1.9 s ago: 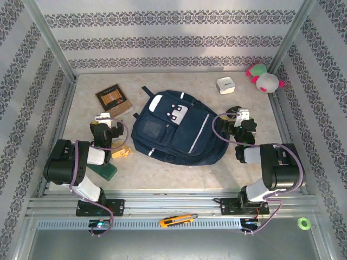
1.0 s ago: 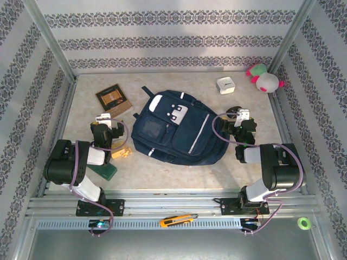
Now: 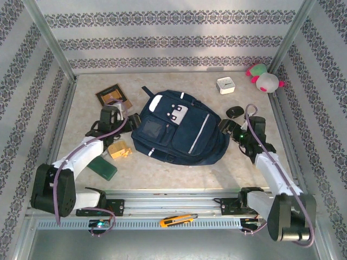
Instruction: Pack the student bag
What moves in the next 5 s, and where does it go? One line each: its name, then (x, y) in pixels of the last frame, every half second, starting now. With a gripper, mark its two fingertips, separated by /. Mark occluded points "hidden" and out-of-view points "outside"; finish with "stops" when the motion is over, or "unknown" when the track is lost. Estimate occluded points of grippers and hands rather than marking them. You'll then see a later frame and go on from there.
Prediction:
navy blue backpack: (180, 128) (179, 129) (179, 129) (181, 129) (179, 127) (180, 127) (181, 127) (180, 123) (178, 122) (173, 125) (167, 124)
robot's left gripper: (127, 122)/(137, 119) (141, 134)/(148, 132) (147, 109)/(156, 107) (151, 121)/(160, 120) (152, 140)/(159, 138) (147, 126)/(157, 126) (173, 136)/(176, 151) (190, 129)/(191, 145) (187, 132)/(187, 133) (173, 124)/(173, 125) (165, 116)/(165, 116)
robot's right gripper: (222, 124)/(235, 133) (214, 133)/(223, 138) (191, 154)/(202, 157) (219, 133)/(231, 139) (203, 137)/(210, 140) (203, 137)/(213, 139) (217, 140)/(228, 143) (215, 143)/(225, 147) (213, 143)/(224, 146) (209, 132)/(219, 133) (209, 132)/(220, 133)

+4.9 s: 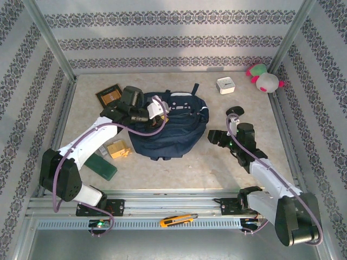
navy blue backpack: (168, 125) (164, 122) (162, 121) (163, 122) (166, 122) (169, 122) (171, 121) (173, 122) (174, 125) (176, 128) (176, 128)
robot's left gripper: (167, 119)/(167, 119) (160, 108)/(160, 109) (159, 108)/(159, 108) (159, 106)/(160, 106) (169, 113)/(169, 114) (179, 118)/(179, 118) (178, 117)/(178, 117) (183, 119)/(183, 119) (179, 122)/(180, 122) (178, 119)/(183, 125) (152, 129)/(161, 131)
robot's right gripper: (209, 132)/(219, 133) (200, 132)/(210, 133) (197, 126)/(199, 125) (198, 129)/(198, 129) (189, 139)/(189, 139) (192, 143)/(192, 143) (193, 146)/(193, 146) (177, 151)/(181, 150) (195, 130)/(202, 137) (186, 131)/(186, 131) (182, 131)/(183, 132)

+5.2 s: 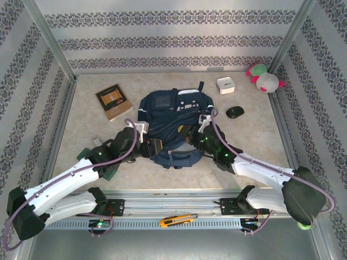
navy blue backpack: (176, 127) (174, 126) (174, 126) (174, 126) (177, 133) (181, 139) (182, 141) (181, 139) (180, 138) (183, 134) (186, 130)
robot's left gripper: (152, 143)/(161, 143) (158, 152)/(165, 151) (167, 155)/(173, 154) (161, 152)/(161, 152) (142, 146)/(142, 146) (136, 139)/(136, 139) (130, 132)/(130, 132) (128, 122)/(129, 122) (128, 105)/(140, 108) (162, 129)/(169, 145) (163, 124)/(172, 138)
robot's right gripper: (180, 128)/(180, 129) (176, 126)/(177, 127) (175, 126)/(175, 127) (175, 127)/(176, 127) (187, 130)/(188, 130) (193, 134)/(193, 134) (195, 133)/(195, 133) (196, 133)/(196, 133) (190, 132)/(191, 133) (190, 125)/(190, 125) (188, 125)/(188, 126)

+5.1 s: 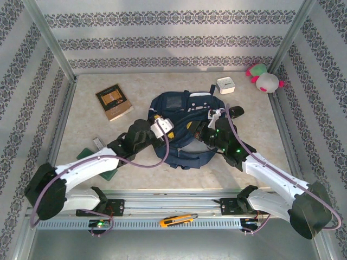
robot's left gripper: (162, 120)/(171, 133) (159, 125)/(169, 132) (168, 154)/(178, 158) (173, 153)/(179, 154) (175, 151)/(178, 152) (176, 152)/(176, 152) (178, 152)/(184, 152) (171, 153)/(180, 152) (164, 152)/(174, 151) (163, 153)/(163, 153) (154, 151)/(164, 151)
robot's right gripper: (188, 125)/(188, 126) (187, 126)/(187, 127) (186, 125)/(186, 125) (184, 125)/(184, 126) (181, 126)/(182, 126) (181, 127)/(181, 127) (181, 127)/(181, 127) (175, 131)/(176, 131) (173, 133)/(174, 133) (174, 132)/(174, 132) (178, 131)/(178, 131)

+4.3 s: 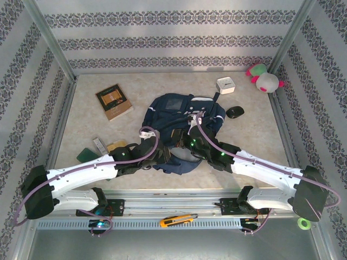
navy blue backpack: (182, 132) (183, 132) (183, 132) (183, 132) (183, 131) (182, 132) (183, 133) (184, 135) (185, 136) (183, 142) (183, 138)
robot's left gripper: (163, 153)/(167, 152) (159, 151)/(160, 151) (159, 153)/(171, 155) (162, 153)/(169, 155) (163, 153)/(163, 153) (162, 153)/(162, 153) (170, 154)/(170, 154) (173, 159)/(173, 159) (160, 155)/(160, 155) (144, 139)/(144, 139) (134, 121)/(147, 123)
robot's right gripper: (173, 132)/(174, 132) (177, 131)/(178, 131) (177, 130)/(178, 130) (177, 130)/(178, 130) (179, 129)/(180, 130) (180, 132)/(181, 132) (182, 135)/(183, 135) (188, 139)/(188, 139) (192, 137)/(192, 137) (195, 129)/(195, 129) (191, 122)/(191, 122)

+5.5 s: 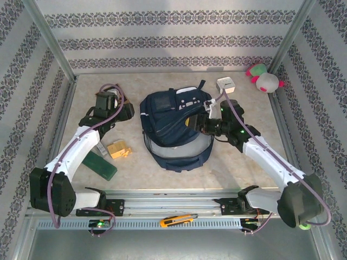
brown and black book: (114, 102) (114, 102) (114, 102) (114, 102) (114, 102) (115, 101) (116, 100) (119, 99) (122, 96) (126, 93) (129, 92)
robot's left gripper: (118, 111)/(131, 109) (115, 114)/(127, 110) (107, 113)/(117, 106) (106, 119)/(113, 112) (102, 114)/(109, 107) (104, 117)/(110, 111) (108, 116)/(112, 110) (110, 110)/(113, 104) (110, 106)/(113, 99) (112, 101)/(115, 95) (115, 95)/(117, 91)
robot's right gripper: (186, 122)/(190, 124) (203, 156)/(212, 161) (188, 138)/(199, 140) (139, 109)/(149, 107) (126, 103)/(135, 103) (125, 104)/(133, 105) (127, 104)/(132, 106) (129, 104)/(133, 105) stops

